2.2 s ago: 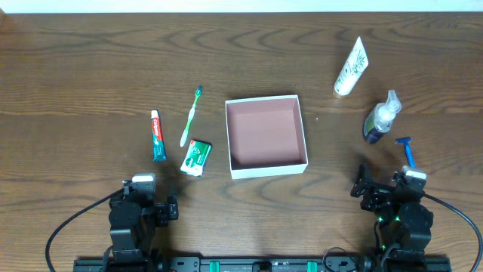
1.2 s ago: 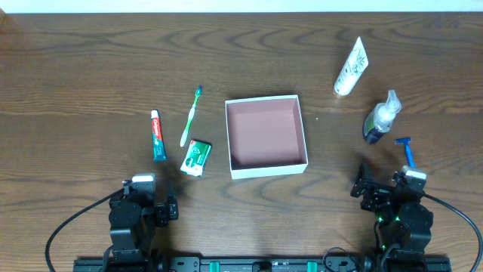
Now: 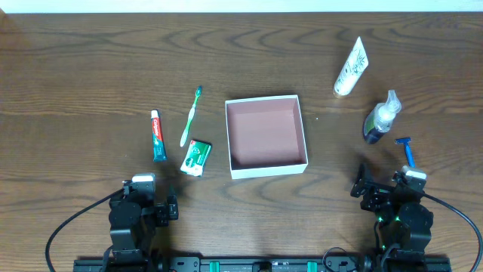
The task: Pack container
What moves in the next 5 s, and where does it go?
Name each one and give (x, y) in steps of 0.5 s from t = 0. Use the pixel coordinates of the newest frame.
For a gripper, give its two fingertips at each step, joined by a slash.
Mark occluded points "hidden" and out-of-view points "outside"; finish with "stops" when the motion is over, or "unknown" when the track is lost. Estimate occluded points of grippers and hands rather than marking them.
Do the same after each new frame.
robot's right gripper: (364, 165)/(400, 174) (364, 165)/(400, 174) (364, 165)/(401, 174) (364, 164)/(399, 174) (351, 153)/(383, 150) (373, 137)/(422, 120) (356, 70)/(397, 67) (352, 36)/(392, 29) (342, 44)/(380, 39) (342, 59)/(367, 56) (352, 58)/(363, 56)

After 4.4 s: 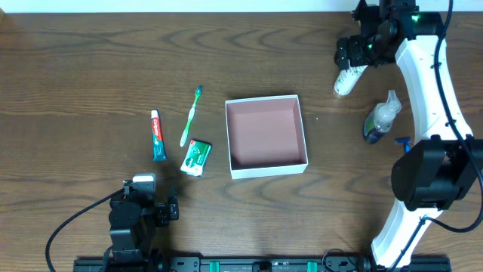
white lotion tube: (351, 69) (351, 69) (350, 68) (347, 51) (315, 70) (278, 100) (263, 103) (249, 106) (242, 108) stops
robot's right gripper: (337, 59)/(369, 55) (349, 58)/(365, 56) (358, 55)/(358, 55) (359, 31)/(359, 31) (326, 76)/(326, 76) (276, 88)/(276, 88) (250, 95)/(250, 95) (242, 88)/(242, 88) (239, 93)/(239, 93) (235, 94)/(236, 94) (225, 96)/(250, 84)

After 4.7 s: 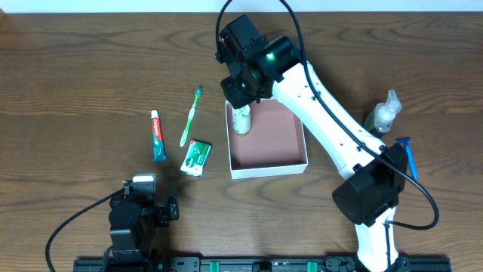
clear pump bottle: (381, 119) (381, 119) (381, 119) (381, 119) (381, 119) (381, 119) (381, 119) (381, 119) (379, 119) (375, 116) (354, 100)
robot's right gripper: (232, 97)/(240, 93) (235, 87)/(268, 71) (380, 96)/(439, 101) (394, 91)/(446, 101) (376, 101)/(421, 101) (369, 98)/(409, 96) (367, 109)/(401, 107) (378, 109)/(397, 109) (382, 110)/(391, 109) (379, 105)/(388, 106) (358, 87)/(367, 86)

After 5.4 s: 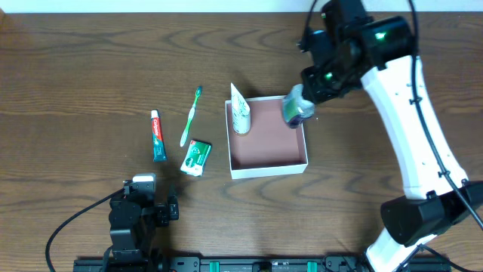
clear pump bottle: (302, 103) (277, 105) (272, 109) (271, 113) (268, 110) stops
robot's right gripper: (305, 95)/(314, 92) (275, 99)/(284, 94) (273, 102)/(281, 98) (272, 105)/(280, 102) (267, 102)/(275, 98) (265, 102)/(273, 98) (264, 104)/(272, 100) (263, 102)/(272, 98) (257, 104)/(269, 98) (257, 102)/(267, 97) (251, 101)/(262, 97)

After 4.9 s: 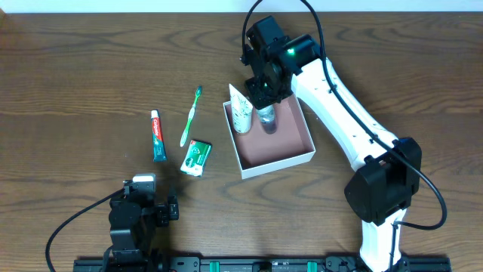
robot's left gripper: (131, 183)/(170, 184) (131, 183)/(170, 184) (131, 183)/(170, 184) (131, 183)/(170, 184) (131, 183)/(170, 184) (131, 183)/(170, 183) (131, 183)/(170, 183) (135, 168)/(174, 168) (151, 157)/(187, 163) (156, 147)/(193, 152) (171, 138)/(207, 143)
robot's right gripper: (253, 101)/(263, 97) (252, 100)/(265, 95) (252, 99)/(269, 93) (262, 82)/(291, 74) (364, 58)/(410, 61) (405, 75)/(445, 91) (390, 93)/(426, 109) (384, 95)/(419, 111) stops

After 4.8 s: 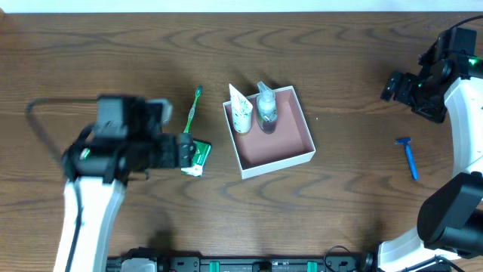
robot's left gripper: (159, 144)/(197, 147) (172, 145)/(206, 150) (173, 151)/(206, 155) (178, 150)/(211, 156) (178, 156)/(210, 162) (178, 155)/(210, 160) (178, 155)/(211, 161) (178, 156)/(211, 161) (180, 157)/(205, 161) (183, 159)/(201, 162) (183, 149)/(202, 152)

